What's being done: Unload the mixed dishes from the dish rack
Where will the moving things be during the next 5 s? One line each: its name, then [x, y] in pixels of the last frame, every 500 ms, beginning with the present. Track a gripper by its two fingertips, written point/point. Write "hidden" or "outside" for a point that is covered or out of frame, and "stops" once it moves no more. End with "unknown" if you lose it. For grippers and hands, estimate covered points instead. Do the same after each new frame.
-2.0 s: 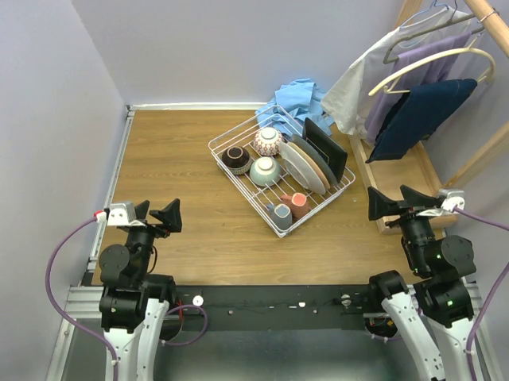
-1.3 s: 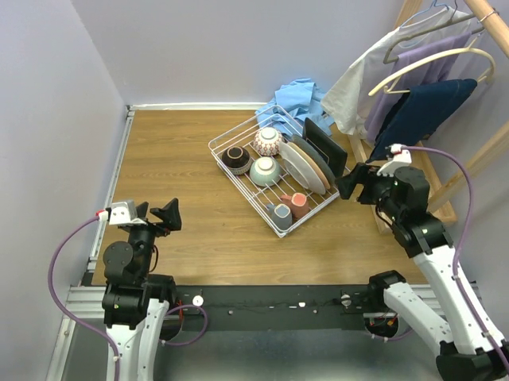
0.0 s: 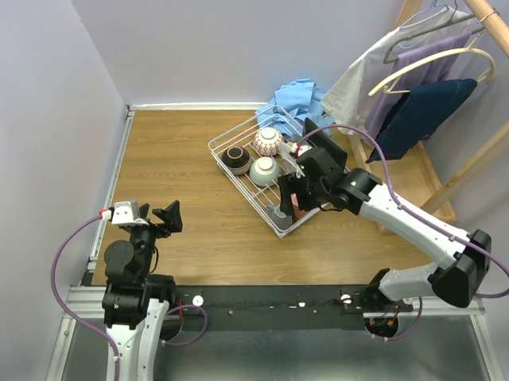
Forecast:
grey-blue mug: [280, 215] [280, 215] [280, 215] [280, 215] [279, 211] [277, 203] [265, 187] [242, 180] [224, 185] [217, 188] [214, 191]
robot's left gripper: [148, 203]/[176, 200] [149, 204]/[176, 201] [149, 204]/[176, 201] [149, 204]/[176, 201] [172, 197]/[197, 200] [193, 192]/[211, 196] [204, 190]/[219, 194] [202, 188]/[218, 193] [206, 187]/[217, 190] [214, 193]/[219, 194] [216, 197]/[216, 197]
robot's right gripper: [282, 209]/[305, 201] [280, 215]/[296, 205] [275, 221]/[289, 211] [276, 221]/[288, 212] [277, 219]/[289, 209] [277, 211]/[291, 202] [270, 189]/[286, 182] [245, 182]/[258, 177] [229, 190]/[237, 187] [224, 191]/[229, 189] [226, 194]/[229, 192]

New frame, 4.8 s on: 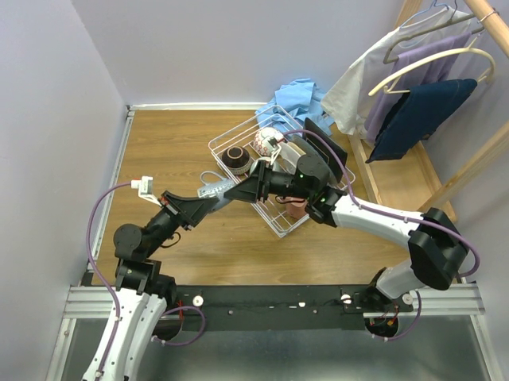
grey-blue mug: [216, 192] [211, 190] [181, 171] hidden [154, 161] stops
robot's left gripper: [216, 196]/[216, 196] [212, 192]/[212, 192] [190, 173]/[190, 173] [173, 160]/[173, 160] [164, 160]/[164, 160] [154, 159]/[172, 158] [142, 145]/[169, 140] [156, 190]/[181, 183] [170, 208]/[193, 200] [176, 209]/[200, 203] [181, 206]/[204, 203]
robot's right gripper: [225, 194]/[229, 191] [227, 196]/[234, 192] [252, 195]/[270, 184] [273, 203]/[295, 189] [276, 209]/[297, 194] [278, 212]/[299, 196] [282, 208]/[305, 192] [285, 213]/[305, 194] [286, 213]/[304, 194] [291, 216]/[304, 200] [291, 214]/[302, 201]

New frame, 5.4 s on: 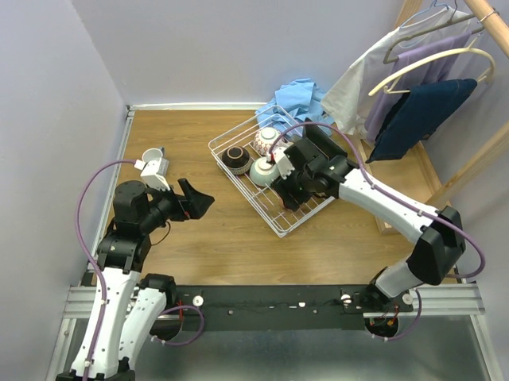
salmon pink mug: [290, 197] [282, 186] [271, 181] [262, 181] [258, 183] [258, 182] [254, 177] [243, 171] hidden [182, 167] [182, 165]
robot's left gripper: [192, 197]/[213, 197] [214, 188]/[232, 189] [235, 188]/[250, 188] [241, 187]/[254, 187] [245, 185]/[252, 184] [249, 183]/[250, 183] [251, 182]/[251, 182] [239, 171]/[239, 171] [209, 159]/[209, 159] [192, 161]/[192, 161] [188, 161]/[188, 161]
robot's right gripper: [287, 205]/[299, 192] [281, 194]/[296, 182] [270, 189]/[284, 183] [259, 190]/[268, 186] [256, 191]/[261, 189] [257, 190]/[259, 188] [258, 190]/[259, 188] [257, 198]/[265, 192] [264, 197]/[278, 187] [271, 203]/[286, 190] [273, 207]/[289, 194]

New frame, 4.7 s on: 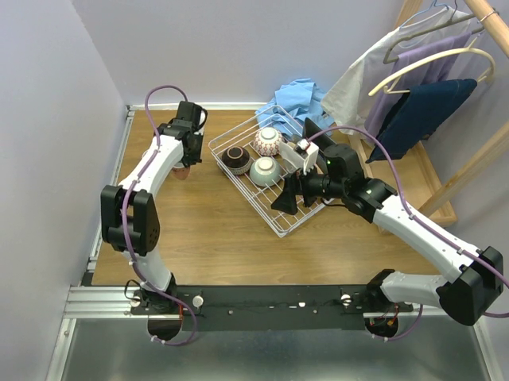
red and teal floral plate with white underside: [302, 168] [302, 168] [302, 168] [302, 168] [302, 168] [302, 168] [302, 169] [303, 170] [304, 168] [301, 169] [271, 187]
robot's left gripper: [190, 162]/[190, 162] [188, 160]/[188, 160] [180, 150]/[196, 152] [164, 155]/[193, 155] [168, 188]/[195, 186] [178, 191]/[203, 190] [183, 191]/[207, 191] [187, 192]/[210, 192] [188, 192]/[211, 193] [187, 192]/[211, 191] [184, 190]/[208, 185]
robot's right gripper: [272, 206]/[287, 193] [274, 207]/[290, 195] [276, 198]/[294, 185] [288, 178]/[310, 163] [287, 174]/[308, 162] [292, 175]/[305, 167] [295, 175]/[301, 171] [299, 173]/[300, 172] [301, 170]/[301, 170] [301, 171]/[301, 171] [275, 192]/[276, 192]

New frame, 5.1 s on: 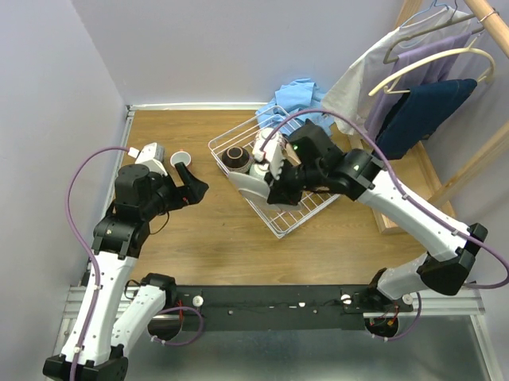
grey-blue mug: [154, 161] [154, 161] [154, 161] [154, 161] [154, 161] [154, 161] [154, 161] [154, 161] [154, 161] [155, 160] [157, 150]
red and teal floral plate with white underside: [264, 191] [242, 197] [233, 185] [229, 185] [226, 191] [213, 194] [184, 195] [161, 208] [154, 204] [149, 198] [149, 188]
robot's left gripper: [182, 190]/[206, 185] [180, 195]/[204, 185] [184, 200]/[206, 187] [198, 200]/[208, 192] [203, 198]/[203, 198] [190, 201]/[190, 201] [164, 202]/[164, 202] [145, 219]/[145, 219] [143, 220]/[143, 220] [140, 217]/[140, 215] [139, 206]/[139, 204]
robot's right gripper: [269, 198]/[269, 197] [243, 220]/[243, 219] [234, 205]/[234, 204] [230, 205]/[230, 204] [228, 214]/[229, 204] [231, 226]/[240, 197] [247, 216]/[265, 187] [269, 203]/[291, 178] [277, 212]/[297, 187] stops

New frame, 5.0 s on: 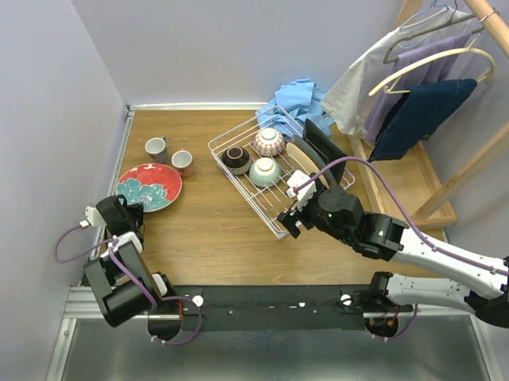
robot's left gripper: [139, 206]/[139, 204] [139, 208]/[141, 196] [127, 222]/[136, 199] [121, 204]/[139, 184] [145, 188]/[171, 177] [148, 200]/[174, 188] [155, 204]/[181, 195] [163, 205]/[188, 198] [167, 205]/[192, 198] [169, 205]/[194, 198] [171, 205]/[195, 197]
robot's right gripper: [279, 214]/[299, 189] [278, 216]/[297, 191] [276, 212]/[296, 187] [279, 178]/[303, 159] [293, 171]/[316, 158] [297, 175]/[315, 166] [300, 172]/[309, 167] [302, 170]/[302, 170] stops

